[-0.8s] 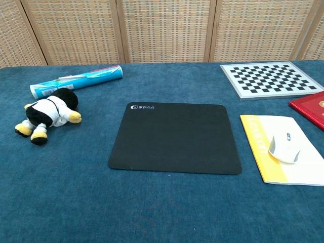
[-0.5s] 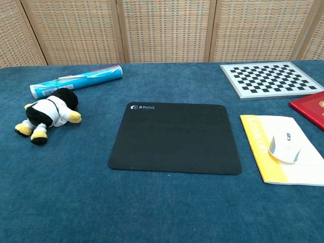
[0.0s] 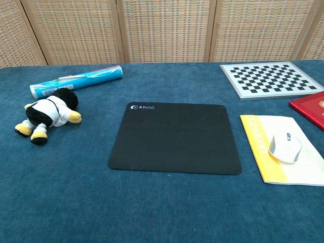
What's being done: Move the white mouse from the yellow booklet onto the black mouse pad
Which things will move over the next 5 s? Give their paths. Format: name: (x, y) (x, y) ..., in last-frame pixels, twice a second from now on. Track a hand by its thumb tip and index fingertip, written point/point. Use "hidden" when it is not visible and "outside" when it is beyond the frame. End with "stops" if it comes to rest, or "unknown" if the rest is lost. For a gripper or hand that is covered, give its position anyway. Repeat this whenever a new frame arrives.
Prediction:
white computer mouse: (285, 147) (285, 147) (281, 145) (278, 142) (278, 139) (268, 133) (225, 115) (176, 126) (166, 134) (153, 134) (153, 134)
silver five-fingered robot hand: outside (321, 160)/(277, 109) (296, 156)/(256, 112) (278, 153)/(243, 116) (287, 151)/(258, 123) (275, 143)/(255, 123) (234, 125)/(212, 108) (188, 133)/(161, 125) (178, 137)/(151, 134) (185, 123)/(132, 121) (272, 91)/(223, 56)

